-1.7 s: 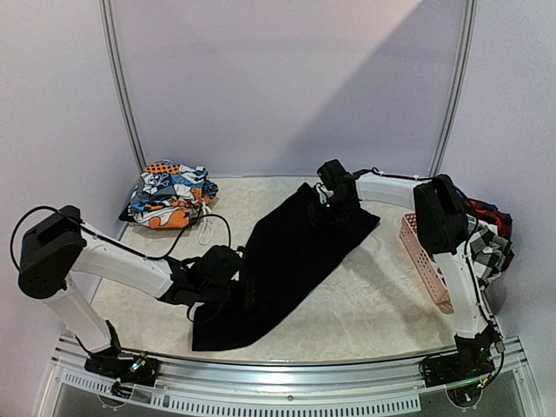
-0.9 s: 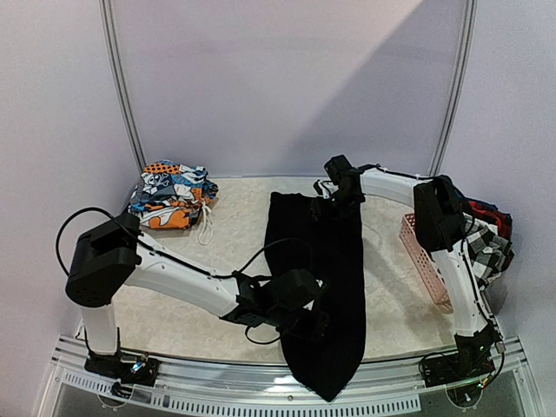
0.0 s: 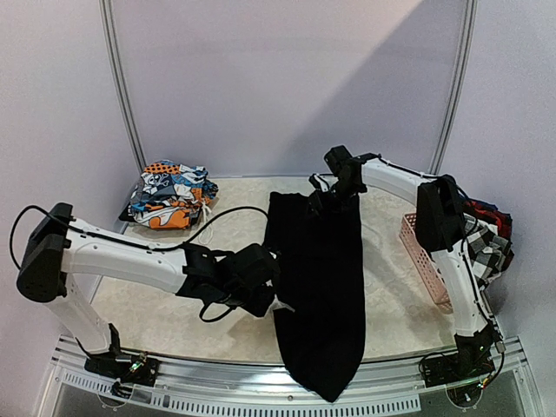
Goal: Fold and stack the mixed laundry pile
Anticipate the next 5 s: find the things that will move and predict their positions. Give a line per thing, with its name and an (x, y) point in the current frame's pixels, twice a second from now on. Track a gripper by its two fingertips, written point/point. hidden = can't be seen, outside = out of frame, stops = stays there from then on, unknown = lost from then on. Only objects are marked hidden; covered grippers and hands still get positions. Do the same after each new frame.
black t-shirt: (317, 285) (317, 285) (317, 285) (312, 287) (307, 287) (303, 286) (303, 286) (303, 286) (303, 286) (303, 278) (304, 272)
robot's left gripper: (257, 291)/(273, 300) (269, 305)/(280, 311) (284, 311)/(284, 311) (257, 327)/(257, 327) (231, 356)/(231, 356) (210, 336)/(230, 344) (209, 279)/(228, 283) (226, 255)/(244, 259) (220, 267)/(236, 272) (216, 267)/(232, 270) (214, 265)/(230, 268)
robot's right gripper: (306, 217)/(320, 218) (301, 209)/(314, 210) (284, 227)/(295, 228) (286, 238)/(297, 239) (287, 229)/(298, 230) (287, 224)/(299, 226) (303, 211)/(320, 211) (333, 220)/(351, 219) (317, 220)/(332, 220) (309, 208)/(324, 210) (308, 191)/(321, 195)

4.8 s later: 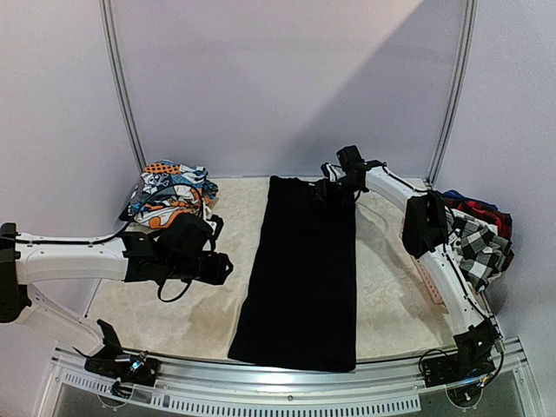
robot's left gripper: (216, 265)/(232, 268) (209, 269)/(225, 272) (209, 302)/(223, 306) (217, 323)/(230, 328) (215, 338)/(227, 344) (219, 341)/(230, 346) (223, 340)/(235, 345) (232, 345)/(242, 349) (244, 356)/(244, 356) (247, 349)/(247, 349) (252, 330)/(252, 330)
robot's right gripper: (311, 198)/(324, 202) (305, 186)/(321, 190) (306, 237)/(330, 235) (352, 303)/(372, 304) (355, 346)/(371, 348) (345, 353)/(353, 355) (350, 357)/(351, 357) (352, 356)/(352, 356) (356, 356)/(357, 356) (362, 342)/(363, 342) (361, 326)/(362, 326)

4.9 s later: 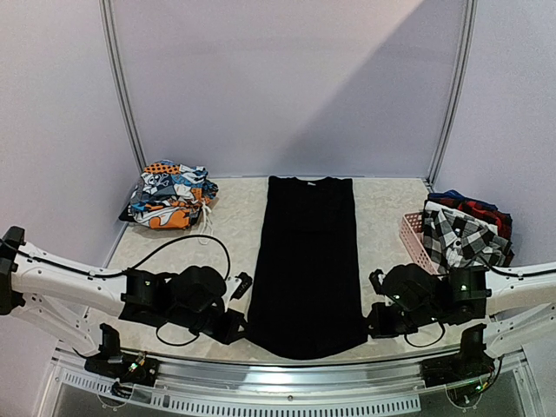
black t-shirt: (308, 268) (309, 260) (309, 250) (309, 239) (308, 236) stops
robot's left gripper: (251, 333)/(251, 333) (257, 312)/(257, 312) (264, 276)/(264, 276) (266, 246)/(266, 246) (265, 226)/(265, 226) (270, 223)/(270, 223) (271, 221)/(272, 221) (270, 223)/(271, 223) (255, 191)/(273, 194) (243, 226)/(260, 229) (235, 244)/(251, 247)
robot's right gripper: (361, 328)/(362, 328) (355, 312)/(356, 312) (356, 284)/(357, 285) (359, 255)/(360, 255) (355, 235)/(356, 235) (353, 233)/(353, 233) (354, 236)/(355, 236) (355, 237)/(361, 238) (350, 197)/(370, 203) (308, 243)/(323, 242) (306, 261)/(317, 259)

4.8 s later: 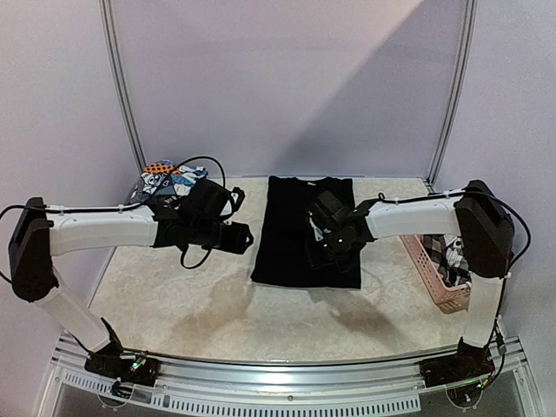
robot's left gripper: (236, 238)/(252, 241) (242, 255)/(258, 258) (250, 264)/(266, 269) (242, 265)/(261, 271) (246, 262)/(264, 265) (251, 270)/(267, 273) (252, 269)/(268, 271) (255, 274)/(267, 274) (265, 275)/(265, 275) stops
robot's right gripper: (307, 263)/(319, 261) (315, 249)/(325, 248) (316, 237)/(327, 236) (314, 214)/(331, 213) (333, 221)/(348, 221) (346, 223)/(352, 223) (342, 227)/(349, 228) (354, 220)/(365, 223) (370, 267)/(382, 270) (358, 275)/(370, 280) (359, 278)/(361, 278)

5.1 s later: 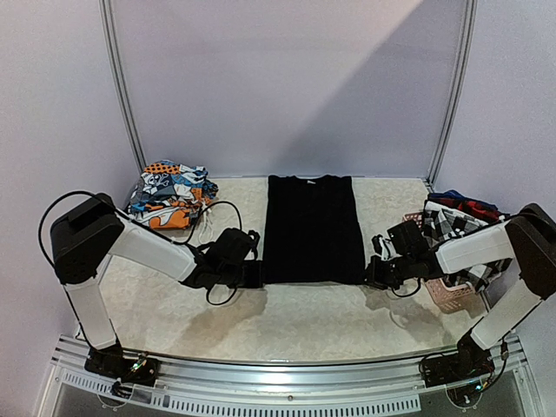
black t-shirt: (313, 231) (314, 246) (314, 257) (316, 257) (318, 251) (320, 249) (319, 245) stops
robot's left gripper: (266, 277)/(266, 277) (264, 295)/(264, 295) (256, 305)/(256, 305) (253, 275)/(253, 275) (253, 245)/(253, 245) (256, 230)/(257, 230) (254, 214)/(255, 214) (258, 219)/(258, 219) (257, 212)/(263, 211) (226, 191)/(248, 189) (235, 237)/(256, 237)
robot's right gripper: (358, 280)/(359, 281) (366, 290)/(367, 290) (378, 307)/(379, 307) (391, 268)/(392, 268) (389, 236)/(390, 236) (383, 219)/(385, 219) (368, 201)/(370, 201) (363, 203)/(364, 203) (359, 201)/(369, 202) (360, 181)/(377, 187) (341, 220)/(354, 223)

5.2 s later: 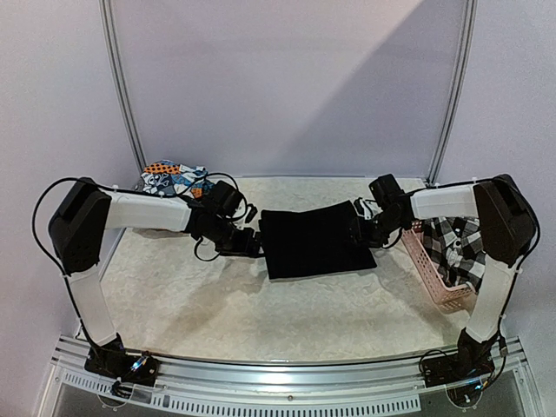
black t-shirt: (316, 242) (316, 242) (316, 246) (315, 267) (318, 282) (318, 282) (318, 282) (318, 282) (318, 282) (303, 275) (291, 269)
robot's left gripper: (245, 253)/(267, 254) (261, 259)/(277, 259) (272, 266)/(272, 266) (265, 294)/(265, 294) (235, 280)/(260, 289) (236, 263)/(257, 266) (251, 255)/(271, 255) (259, 255)/(272, 253) (269, 258)/(270, 257) (258, 244)/(259, 244) (233, 219)/(234, 219)
robot's right gripper: (344, 241)/(357, 244) (345, 249)/(358, 251) (347, 250)/(359, 252) (351, 280)/(364, 282) (369, 284)/(386, 287) (347, 271)/(367, 272) (339, 283)/(359, 282) (345, 284)/(365, 283) (349, 286)/(369, 286) (349, 280)/(380, 280) (350, 279)/(381, 278)

